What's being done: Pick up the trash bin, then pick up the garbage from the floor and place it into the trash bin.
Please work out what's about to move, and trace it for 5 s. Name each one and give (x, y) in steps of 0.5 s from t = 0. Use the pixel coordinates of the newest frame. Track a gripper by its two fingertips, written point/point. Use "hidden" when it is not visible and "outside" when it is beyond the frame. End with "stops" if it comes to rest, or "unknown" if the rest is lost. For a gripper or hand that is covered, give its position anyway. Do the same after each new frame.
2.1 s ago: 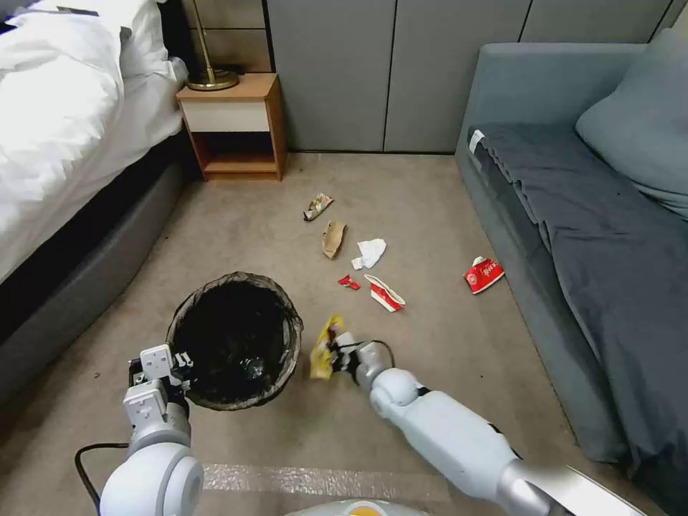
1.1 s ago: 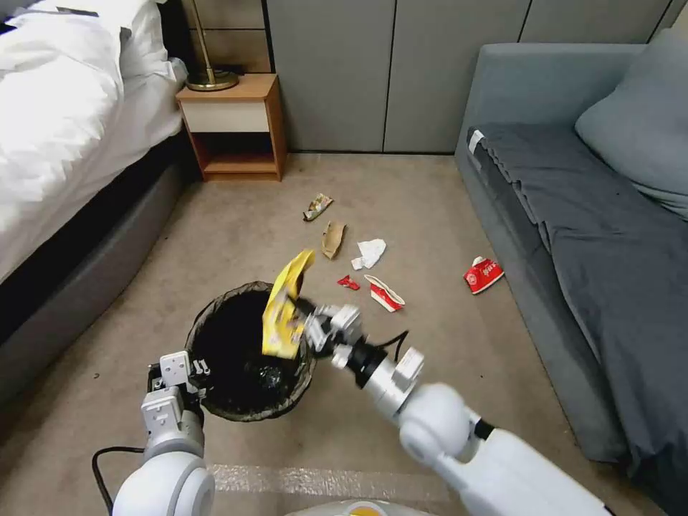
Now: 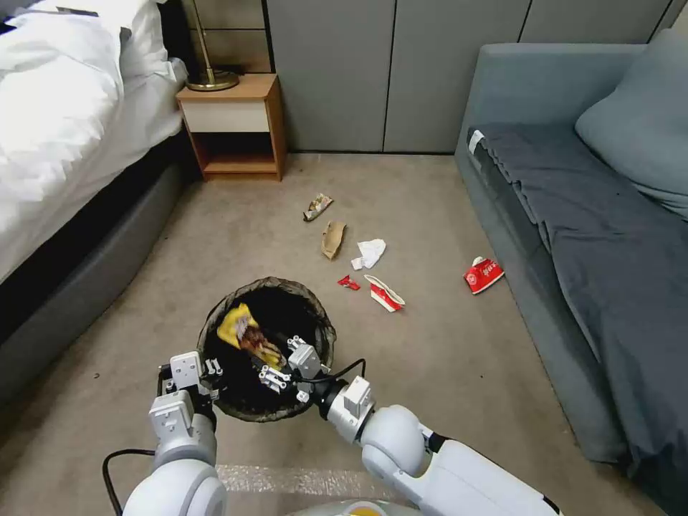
yellow snack wrapper: (249, 335) (245, 370) (246, 375) (243, 376) (244, 371) (245, 366) stops
crushed red paper cup: (484, 275) (484, 275) (484, 275) (483, 275) (482, 275) (474, 274) (445, 267) (415, 259) (410, 263) (413, 291) (424, 334)
flattened red and white paper cup: (385, 293) (385, 293) (385, 293) (385, 293) (384, 293) (377, 294) (351, 294) (325, 294) (319, 301) (316, 335) (314, 399)
robot's right gripper: (266, 333)/(246, 352) (290, 328)/(252, 367) (319, 287)/(274, 328) (437, 304)/(382, 315) (449, 319)/(395, 327) (454, 312)/(399, 319) (451, 310)/(396, 318) (448, 310)/(393, 319) (448, 311)/(393, 320) (446, 311)/(391, 320) (440, 307)/(385, 319)

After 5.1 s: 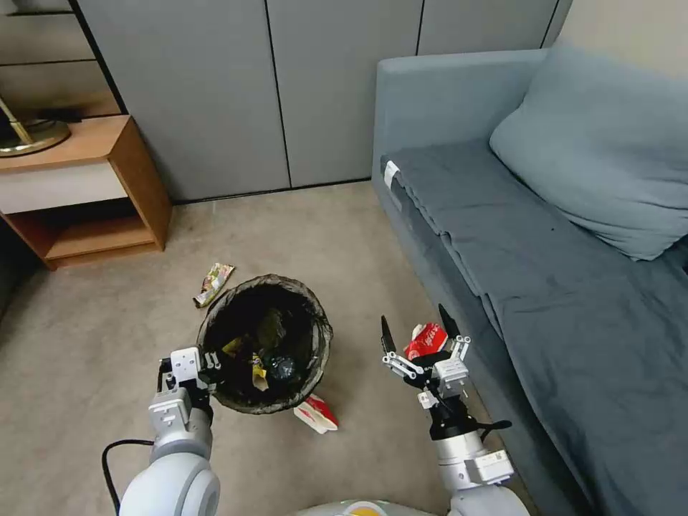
black-lined trash bin: (264, 344) (268, 343) (265, 349) (261, 357) stops
yellow snack wrapper: (246, 361) (249, 359) (247, 367) (242, 374) stops
robot's left gripper: (204, 337)/(205, 337) (206, 336)/(206, 336) (204, 343)/(204, 343) (199, 352)/(200, 352) stops
robot's right gripper: (438, 307)/(384, 320) (444, 277)/(390, 288) (423, 250)/(377, 255) (407, 272)/(367, 278) (401, 291)/(364, 298) (412, 295)/(377, 302) (434, 307)/(398, 314) (447, 320)/(411, 325) (442, 331)/(407, 335) (435, 333)/(404, 338) (426, 332)/(412, 334)

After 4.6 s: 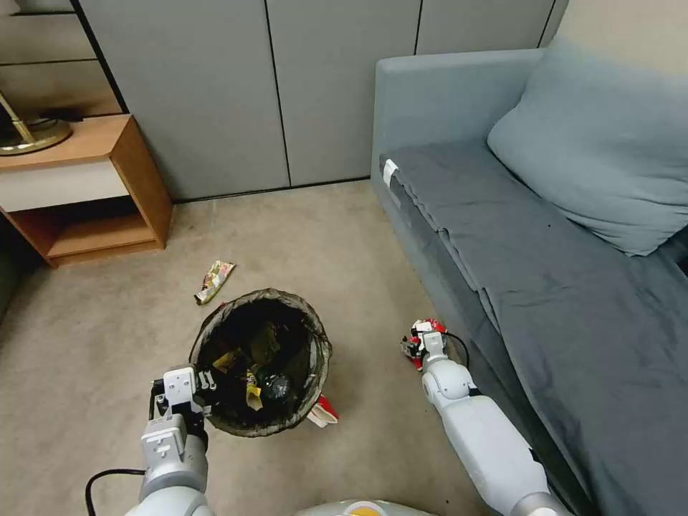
black-lined trash bin: (260, 362) (261, 361) (263, 364) (266, 366) (270, 366) (274, 363) (278, 361) (279, 360) (265, 362) (256, 362) (251, 356)
yellow snack wrapper: (240, 377) (240, 376) (242, 380) (244, 383) (248, 383) (253, 379) (259, 375) (261, 371) (246, 372) (240, 373) (237, 367)
crushed red paper cup: (425, 343) (424, 334) (417, 319) (370, 289) (292, 292) (272, 350) (269, 362) (264, 372) (251, 373) (243, 373) (240, 367)
robot's left gripper: (198, 354)/(198, 354) (199, 353)/(199, 353) (201, 355)/(201, 355) (204, 359)/(204, 359) (208, 357)/(208, 357) (212, 354)/(213, 354) (218, 352)/(218, 352) (220, 350)/(220, 350) (204, 354)/(204, 354) (192, 354)/(192, 354) (187, 349)/(188, 349)
robot's right gripper: (434, 332)/(405, 337) (424, 332)/(414, 334) (422, 329)/(421, 329) (394, 272)/(393, 272) (289, 324)/(289, 324) (283, 358)/(282, 358) (286, 354)/(269, 374) (304, 344)/(267, 390) (393, 270)/(336, 294) (414, 300)/(359, 319) (400, 308)/(351, 331)

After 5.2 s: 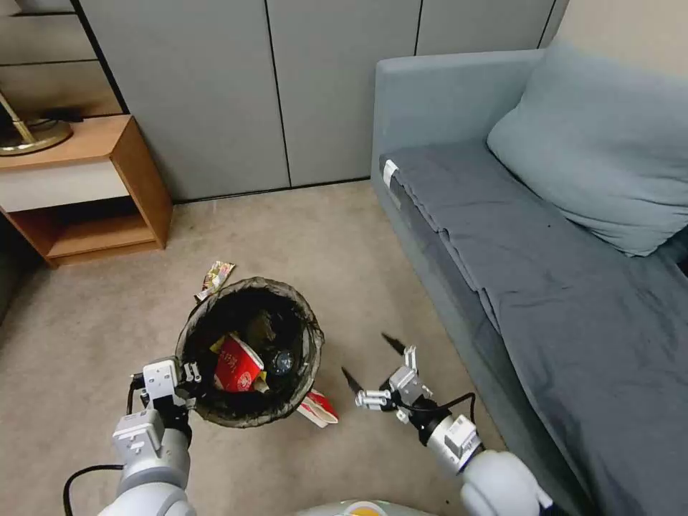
black-lined trash bin: (249, 352) (249, 343) (249, 334) (250, 333) (251, 335) (252, 335) (253, 335) (253, 335) (251, 333) (258, 337) (266, 346)
yellow snack wrapper: (237, 363) (237, 356) (237, 348) (238, 347) (239, 349) (240, 349) (240, 349) (240, 349) (239, 347) (246, 351) (254, 358)
crushed red paper cup: (239, 363) (240, 356) (241, 349) (242, 348) (243, 350) (243, 350) (244, 350) (244, 350) (242, 347) (248, 351) (255, 358)
flattened red and white paper cup: (314, 407) (314, 407) (314, 407) (314, 407) (314, 407) (313, 406) (311, 403) (320, 389) (373, 332) (406, 241) (329, 271)
robot's left gripper: (185, 346)/(186, 346) (184, 328)/(185, 328) (186, 330)/(186, 330) (189, 330)/(189, 330) (188, 332)/(189, 332) (188, 332)/(188, 332) (189, 331)/(189, 331) (189, 332)/(189, 332) (188, 329)/(188, 329) (194, 331)/(195, 331) (208, 340)/(208, 340)
robot's right gripper: (383, 333)/(344, 366) (360, 379)/(338, 419) (323, 385)/(303, 427) (299, 379)/(278, 422) (308, 386)/(288, 423) (308, 398)/(295, 421) (306, 401)/(305, 402) (310, 380)/(310, 380) (371, 324)/(371, 324) (425, 229)/(425, 229) (333, 257)/(333, 257)

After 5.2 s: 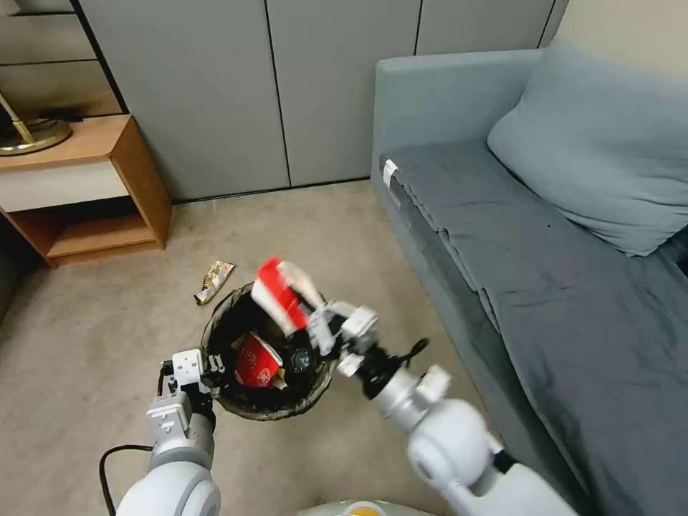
crushed red paper cup: (258, 360) (258, 357) (257, 355) (256, 353) (252, 357) (247, 355) stops
flattened red and white paper cup: (287, 296) (279, 323) (272, 351) (265, 374) (261, 377) (256, 377) stops
robot's left gripper: (210, 339)/(210, 339) (209, 338)/(210, 338) (209, 335)/(209, 335) (210, 335)/(210, 335) (205, 339)/(206, 339) (194, 338)/(194, 338) stops
robot's right gripper: (295, 285)/(295, 286) (276, 325)/(276, 325) (288, 330)/(271, 346) (302, 325)/(263, 363) (341, 257)/(284, 297) (437, 276)/(379, 292) (427, 284)/(370, 298) (429, 279)/(372, 293) stops

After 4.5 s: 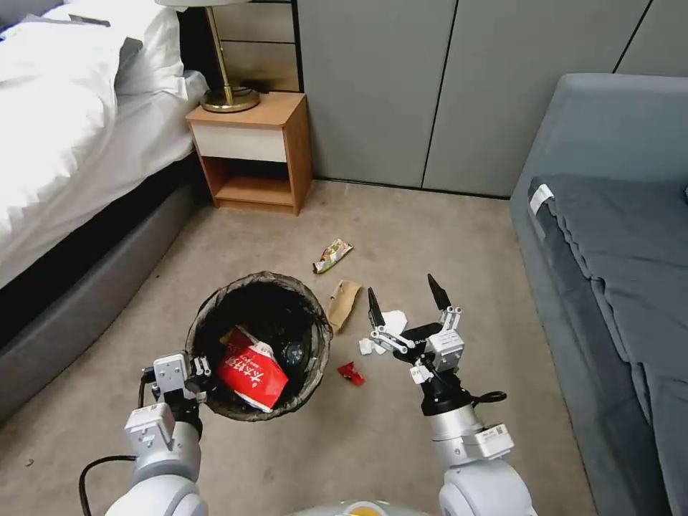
robot's right gripper: (428, 278)/(371, 292) (430, 278)/(373, 292) (429, 278)/(372, 293) (427, 276)/(369, 294) (410, 297)/(362, 315) (398, 324)/(361, 349) (389, 340)/(356, 366) (381, 347)/(350, 373) (377, 355)/(347, 380) (375, 376)/(346, 405) (366, 382)/(340, 412)

